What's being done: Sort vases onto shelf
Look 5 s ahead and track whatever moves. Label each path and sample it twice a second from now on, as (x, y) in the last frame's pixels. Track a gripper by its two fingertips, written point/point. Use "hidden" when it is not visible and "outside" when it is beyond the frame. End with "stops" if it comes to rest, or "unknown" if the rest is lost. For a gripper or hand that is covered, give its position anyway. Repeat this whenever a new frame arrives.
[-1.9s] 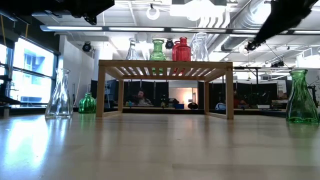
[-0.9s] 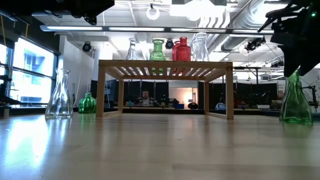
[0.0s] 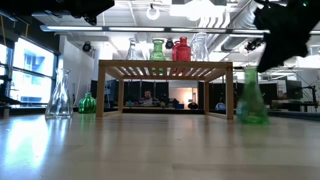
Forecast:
green tapered glass vase: (252, 96) (215, 95) (215, 95) (214, 95) (197, 95) (187, 95) (182, 95) stops
robot's left gripper: (114, 2)/outside (114, 2)/outside (114, 2)/outside (114, 2)/outside (114, 2)/outside (114, 2)/outside (114, 3)/(112, 0) (137, 30)/(136, 27) (156, 62)/(161, 59) (171, 74)/(183, 71) (177, 78)/(187, 73)
robot's right gripper: (258, 71)/(259, 72) (212, 62)/(213, 62) (226, 61)/(232, 62) (208, 70)/(218, 75) (190, 83)/(202, 83) (177, 85)/(178, 85) (170, 80)/(172, 80) (205, 84)/(205, 84) (227, 42)/(227, 42) (232, 35)/(232, 35) (232, 35)/(232, 35)

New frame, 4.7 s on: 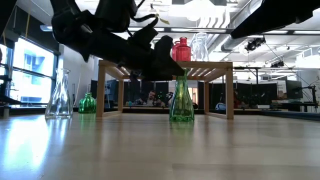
green tapered glass vase: (182, 95) (182, 95) (186, 95) (186, 94) (192, 94) (200, 94) (202, 88) (175, 33) (156, 39) (159, 47) (158, 50)
robot's left gripper: (173, 78)/(183, 74) (179, 75)/(188, 71) (183, 75)/(189, 71) (187, 74)/(190, 72) (188, 75)/(192, 71) (203, 76)/(208, 73) (204, 70)/(206, 68) (178, 17)/(180, 13) (156, 26)/(159, 24) (160, 39)/(163, 38) (159, 41)/(162, 40)

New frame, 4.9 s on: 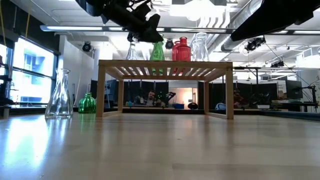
robot's left gripper: (159, 41)/(162, 40) (159, 41)/(163, 39) (158, 43)/(162, 41) (157, 41)/(162, 40) (155, 33)/(159, 32) (154, 37)/(157, 36) (152, 37)/(156, 37) (146, 32)/(149, 32) (153, 49)/(153, 49) (156, 63)/(156, 63) (147, 62)/(147, 62)

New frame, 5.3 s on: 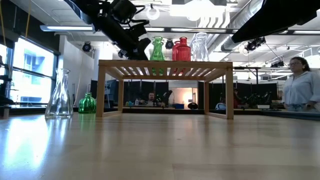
robot's left gripper: (149, 65)/(149, 65) (146, 51)/(146, 51) (95, 16)/(95, 16) (57, 36)/(57, 36) outside outside outside outside outside outside outside
robot's right gripper: (233, 39)/(233, 39) (233, 39)/(233, 39) (215, 50)/(215, 50) (200, 50)/(200, 50) (201, 50)/(201, 50) (201, 50)/(201, 50) (200, 50)/(200, 50) (206, 46)/(206, 46) (209, 43)/(209, 43) stops

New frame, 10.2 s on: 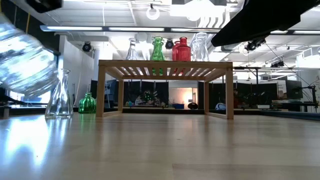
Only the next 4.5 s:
clear patterned round vase: (20, 56) (68, 57) (77, 78) (78, 82) (82, 84) (87, 84) stops
robot's left gripper: outside (59, 20)/(59, 20) (75, 42)/(75, 42) (75, 50)/(74, 48) (86, 51)/(83, 43) (88, 44)/(84, 35) (81, 21)/(75, 14) (25, 12)/(13, 2) (47, 54)/(38, 48) (73, 61)/(68, 54)
robot's right gripper: (213, 42)/(213, 42) (208, 45)/(208, 45) (208, 43)/(208, 43) (208, 43)/(208, 43) (208, 43)/(208, 43) (209, 44)/(209, 44) (209, 49)/(209, 49) (206, 47)/(206, 47) stops

